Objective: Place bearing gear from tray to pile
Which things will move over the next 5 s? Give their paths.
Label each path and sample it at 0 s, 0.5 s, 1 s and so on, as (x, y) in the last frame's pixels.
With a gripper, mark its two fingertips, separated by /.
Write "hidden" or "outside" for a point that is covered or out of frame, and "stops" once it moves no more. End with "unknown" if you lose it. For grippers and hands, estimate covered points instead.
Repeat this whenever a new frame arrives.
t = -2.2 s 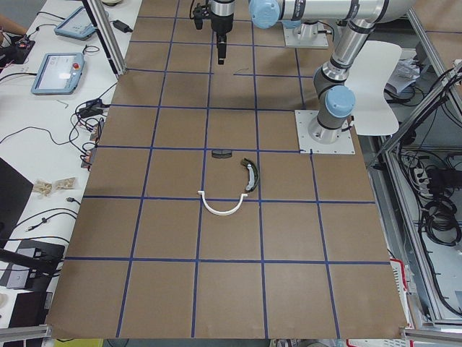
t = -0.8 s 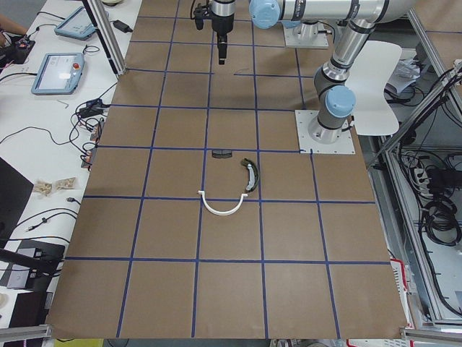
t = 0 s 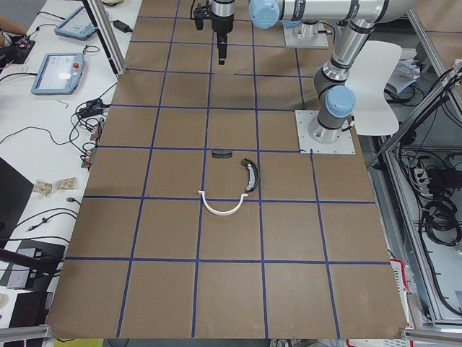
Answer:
robot's left gripper: (222, 65)/(221, 51) (222, 65)/(221, 50) (222, 65)/(221, 50) (224, 63)/(223, 49) (229, 63)/(228, 49) (222, 65)/(220, 50) (220, 74)/(219, 59) (222, 94)/(223, 80) (231, 109)/(231, 97) (228, 109)/(229, 96) (226, 99)/(226, 86)
robot's right gripper: outside outside outside outside (209, 4)/(206, 2) (216, 31)/(215, 29) (223, 54)/(223, 52) (227, 70)/(226, 67) (228, 74)/(226, 70) (220, 63)/(218, 54) (211, 24)/(211, 15)

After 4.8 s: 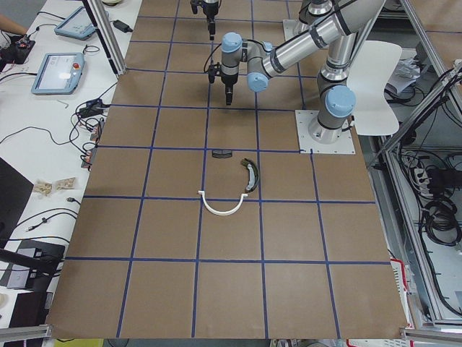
robot's left gripper: (229, 106)/(229, 92) (221, 90)/(222, 77) (222, 86)/(221, 75) (225, 88)/(225, 77) (226, 87)/(226, 76) (228, 87)/(228, 79) (226, 85)/(226, 82) (211, 91)/(211, 88) (202, 124)/(203, 121) (210, 164)/(211, 160) (215, 171)/(217, 162)
robot's right gripper: (213, 43)/(212, 34) (211, 8)/outside outside outside outside outside outside outside outside outside outside

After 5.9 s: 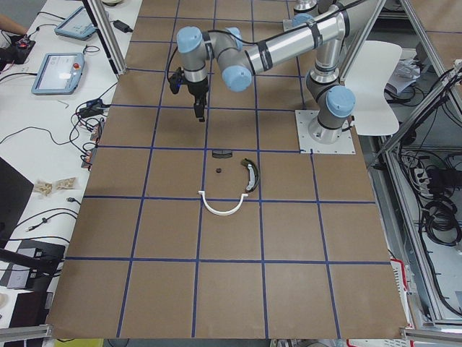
robot's left gripper: (202, 120)/(204, 105) (205, 62)/(207, 48) (211, 52)/(212, 38) (219, 55)/(219, 41) (220, 56)/(221, 42) (219, 56)/(220, 42) (216, 61)/(217, 48) (215, 67)/(215, 55) (221, 82)/(220, 70) (228, 87)/(226, 76) (229, 88)/(228, 77)
robot's right gripper: outside (211, 23)/(213, 21) (218, 47)/(220, 45) (224, 68)/(226, 67) (228, 78)/(231, 76) (218, 66)/(225, 58) (216, 33)/(222, 25) (219, 5)/outside outside stops

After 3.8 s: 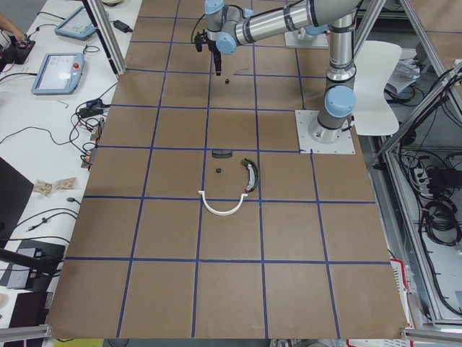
robot's left gripper: (219, 77)/(218, 65) (225, 86)/(224, 75) (229, 88)/(228, 77) (227, 87)/(226, 78) (227, 85)/(227, 82) (220, 80)/(220, 77) (208, 94)/(207, 91) (204, 118)/(204, 115) (206, 147)/(206, 142) (207, 169)/(208, 164) (208, 179)/(209, 174)

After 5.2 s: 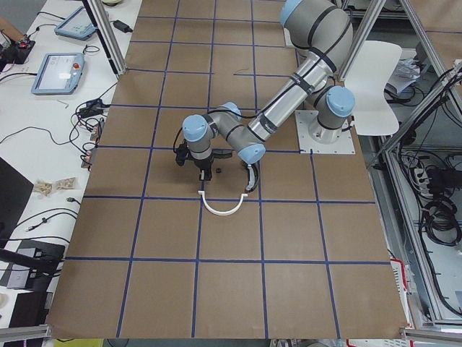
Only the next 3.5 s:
robot's left gripper: (208, 180)/(209, 175) (210, 179)/(211, 175) (215, 178)/(216, 171) (209, 176)/(211, 157) (201, 126)/(201, 109) (202, 72)/(203, 56) (207, 58)/(209, 43) (216, 60)/(215, 45)

